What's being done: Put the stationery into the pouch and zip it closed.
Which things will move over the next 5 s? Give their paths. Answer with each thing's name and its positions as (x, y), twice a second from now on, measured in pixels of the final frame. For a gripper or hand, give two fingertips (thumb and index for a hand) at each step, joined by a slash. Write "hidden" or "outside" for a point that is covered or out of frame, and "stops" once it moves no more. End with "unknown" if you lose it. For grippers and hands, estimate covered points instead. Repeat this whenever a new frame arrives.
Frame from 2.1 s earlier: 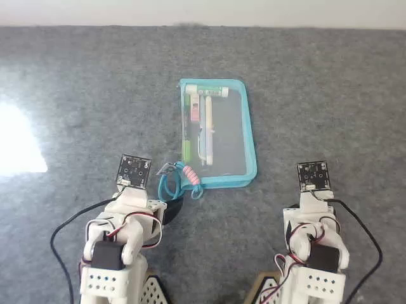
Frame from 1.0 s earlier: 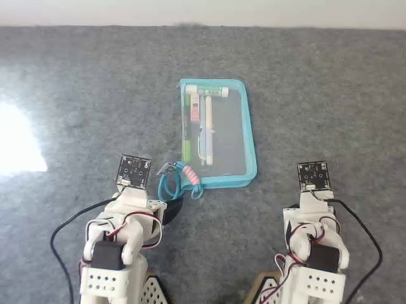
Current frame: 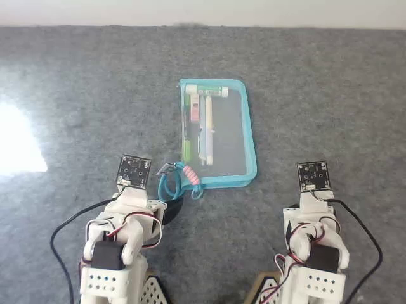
pink eraser: (195, 108) (195, 108) (195, 108) (195, 108) (195, 108) (194, 109) (194, 112) (193, 120) hidden hidden hidden
green and white glue stick: (207, 91) (207, 91) (207, 91) (207, 91) (207, 91) (206, 92) (205, 95) (204, 107) hidden hidden hidden
human hand: outside outside outside outside outside (184, 212)/(191, 203) (188, 200)/(185, 192) (209, 190)/(187, 173) outside outside outside

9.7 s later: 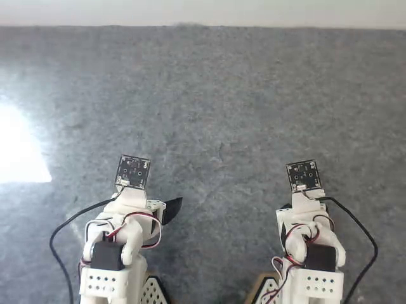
green and black marker: hidden hidden (73, 237) (184, 210) (221, 187) (228, 180) (220, 173) (214, 168) stops
light blue pen: hidden hidden (51, 260) (169, 218) (216, 205) (225, 204) stops
cream and lilac pen: hidden hidden (37, 253) (163, 214) (222, 205) (236, 205) stops
pink eraser: hidden hidden (107, 295) (186, 248) (233, 212) (248, 200) stops
green and white glue stick: hidden hidden hidden hidden hidden hidden hidden hidden hidden (179, 251) (211, 201)
human hand: outside outside (122, 252)/(90, 201) (206, 199)/(191, 181) (228, 196)/(209, 173) (207, 167)/(200, 137) outside outside outside (189, 254)/(166, 223) (170, 241)/(170, 210)

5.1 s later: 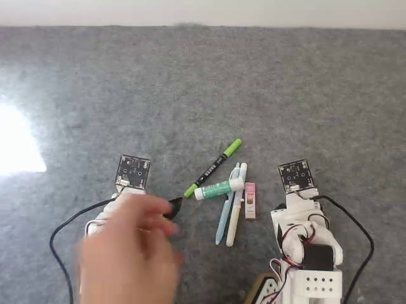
right gripper: (288, 195)/(293, 194) (288, 195)/(293, 194) (288, 195)/(293, 194) (288, 195)/(293, 194) (288, 195)/(293, 194) (288, 195)/(293, 194) (288, 195)/(293, 194) (288, 195)/(293, 194) (288, 195)/(293, 194) (284, 196)/(289, 194) (271, 198)/(276, 196)

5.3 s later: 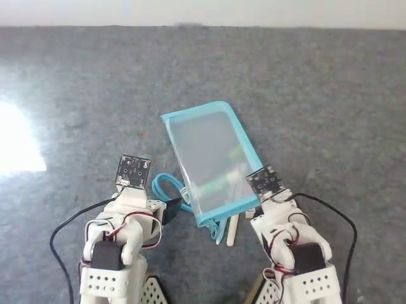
clear pouch with blue trim: (216, 162) (216, 162) (216, 162) (216, 162) (216, 162) (216, 162) (216, 162) (216, 162) (216, 162) (208, 155) (197, 144)
left gripper: (131, 190)/(182, 197) (131, 190)/(182, 197) (131, 190)/(182, 197) (131, 190)/(182, 197) (131, 190)/(182, 197) (131, 190)/(182, 197) (130, 190)/(179, 197) (128, 190)/(175, 197) (127, 191)/(172, 197) (117, 193)/(151, 196) (117, 193)/(151, 196)
right gripper: (263, 201)/(268, 198) (285, 194)/(291, 193) (285, 194)/(291, 193) (286, 193)/(292, 192) (288, 191)/(293, 190) (290, 190)/(295, 189) (270, 188)/(275, 186) (250, 186)/(254, 183) (230, 184)/(234, 180) (219, 194)/(223, 191) (217, 178)/(222, 174)

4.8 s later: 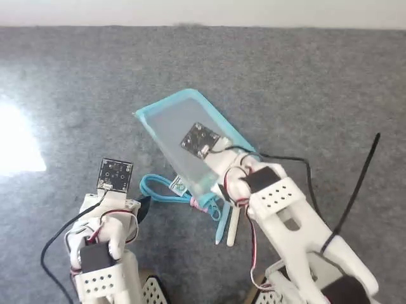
clear pouch with blue trim: (197, 144) (197, 144) (194, 140) (179, 118) (173, 108) (170, 103) (170, 103) (169, 101) (170, 100) (170, 102) (171, 106)
left gripper: (117, 193)/(151, 196) (117, 193)/(151, 196) (117, 193)/(151, 196) (117, 193)/(151, 196) (117, 193)/(151, 196) (117, 193)/(151, 196) (117, 193)/(151, 196) (117, 193)/(151, 196) (109, 173)/(142, 173) (114, 145)/(166, 155) (135, 130)/(193, 148)
right gripper: (219, 180)/(223, 176) (214, 174)/(219, 170) (215, 180)/(219, 176) (204, 143)/(209, 139) (197, 142)/(211, 139) (192, 147)/(216, 143) (188, 150)/(213, 143) (195, 146)/(203, 143) (197, 128)/(203, 125) (195, 125)/(201, 120) (197, 125)/(203, 120)

